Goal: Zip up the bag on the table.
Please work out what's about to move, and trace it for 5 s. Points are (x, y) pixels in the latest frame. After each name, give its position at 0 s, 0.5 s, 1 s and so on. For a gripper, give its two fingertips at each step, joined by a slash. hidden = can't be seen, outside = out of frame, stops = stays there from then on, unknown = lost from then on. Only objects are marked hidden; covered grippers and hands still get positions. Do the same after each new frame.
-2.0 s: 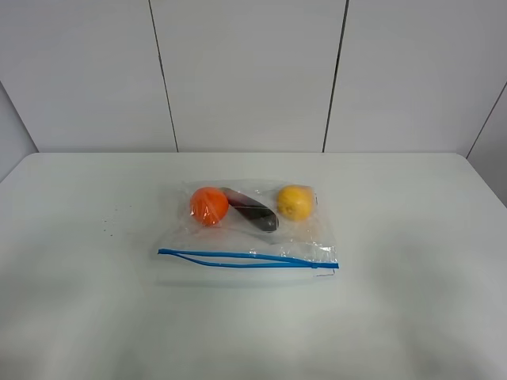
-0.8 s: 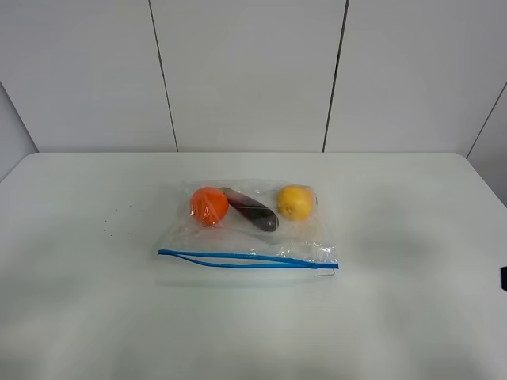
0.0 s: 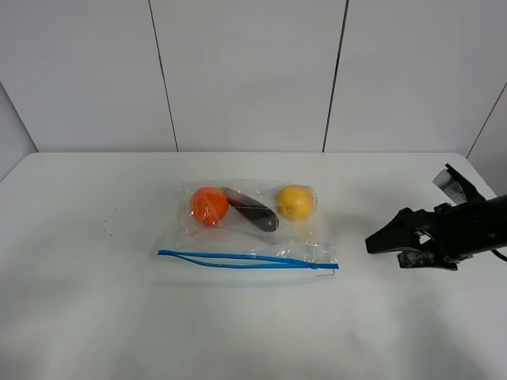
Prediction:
right gripper: (367, 246)/(399, 260) (361, 230)/(371, 254) (338, 242)/(352, 261) (326, 240)/(340, 259) (314, 237)/(329, 257) (302, 234)/(317, 254) (305, 240)/(317, 253) (310, 245)/(315, 252) (312, 246)/(316, 252) (311, 245)/(315, 250) (307, 238)/(310, 244)

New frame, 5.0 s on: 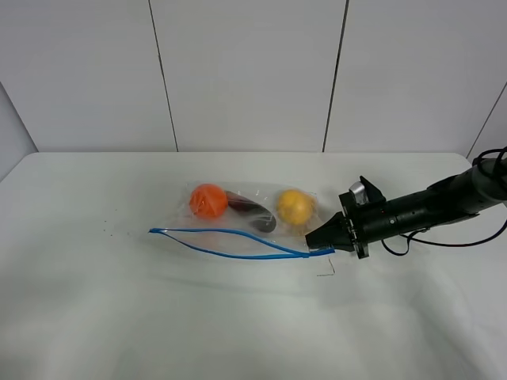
clear zip bag with blue seal: (246, 222) (249, 209) (253, 205) stops
orange fruit: (208, 201) (218, 199) (224, 199) stops
purple eggplant: (251, 211) (255, 208) (262, 209) (265, 210) (265, 211) (265, 211) (265, 211) hidden (265, 211) stops
yellow pear: (295, 207) (303, 208) (311, 216) (313, 219) (314, 221) (315, 222) (315, 222) hidden (315, 222) stops
left gripper: outside outside outside outside (38, 184)/(37, 201) (66, 133)/(99, 175) (173, 125)/(201, 182) (276, 172)/(290, 235) (307, 192)/(309, 237) (308, 202)/(309, 228) (309, 212)/(309, 219)
right gripper: (307, 240)/(310, 246) (310, 213)/(311, 220) (311, 206)/(314, 213) (312, 203)/(314, 210) stops

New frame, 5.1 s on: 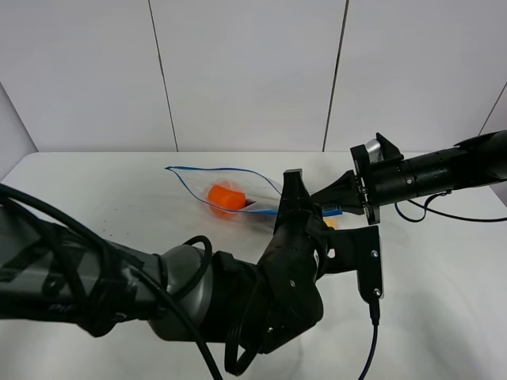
left gripper: (309, 214)/(309, 218) (309, 214)/(309, 218) (307, 212)/(307, 216) (267, 209)/(267, 213) (219, 202)/(219, 206) (185, 181)/(185, 185) (165, 174)/(165, 178) (157, 172)/(158, 177) (154, 169)/(160, 183) (147, 163)/(162, 193) (138, 160)/(163, 204)

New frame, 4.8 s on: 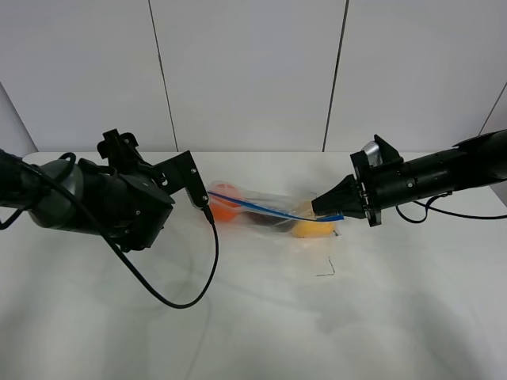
left gripper: (143, 159)/(164, 199) (127, 163)/(159, 211) (86, 174)/(104, 194) (50, 176)/(46, 215) (42, 184)/(36, 226) (29, 180)/(32, 225) outside outside outside outside outside

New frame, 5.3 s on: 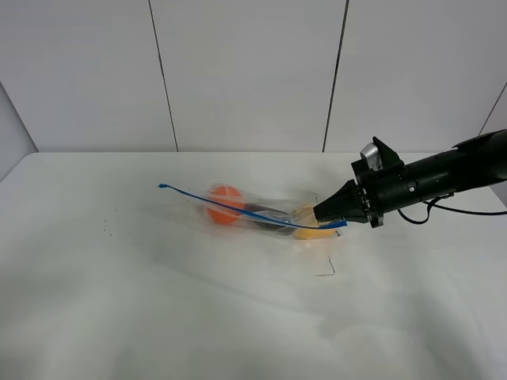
clear zip bag with blue seal: (257, 212) (257, 212) (257, 212) (256, 214) (255, 225) (252, 242) (250, 258) stops
orange fruit: (225, 204) (225, 204) (225, 205) (226, 207) (226, 210) (223, 215) (220, 222) stops
purple eggplant: (266, 218) (266, 218) (266, 218) (266, 219) (266, 221) (264, 226) (261, 230) stops
yellow pear: (314, 222) (314, 222) (314, 222) (314, 222) (313, 225) (312, 231) (311, 240) stops
right gripper: (314, 211)/(317, 218) (314, 210)/(317, 218) (312, 208)/(318, 220) (307, 199)/(322, 223) (315, 206)/(340, 230) (339, 221)/(375, 236) (379, 235)/(428, 238) (405, 234)/(460, 229) (426, 228)/(483, 217) (451, 233)/(501, 224) (473, 270)/(505, 282)

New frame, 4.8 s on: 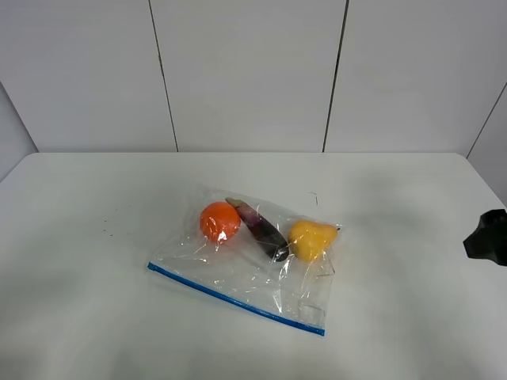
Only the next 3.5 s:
right gripper: (467, 251)/(504, 261) (482, 298)/(505, 313) (505, 296)/(505, 312) outside outside outside outside outside

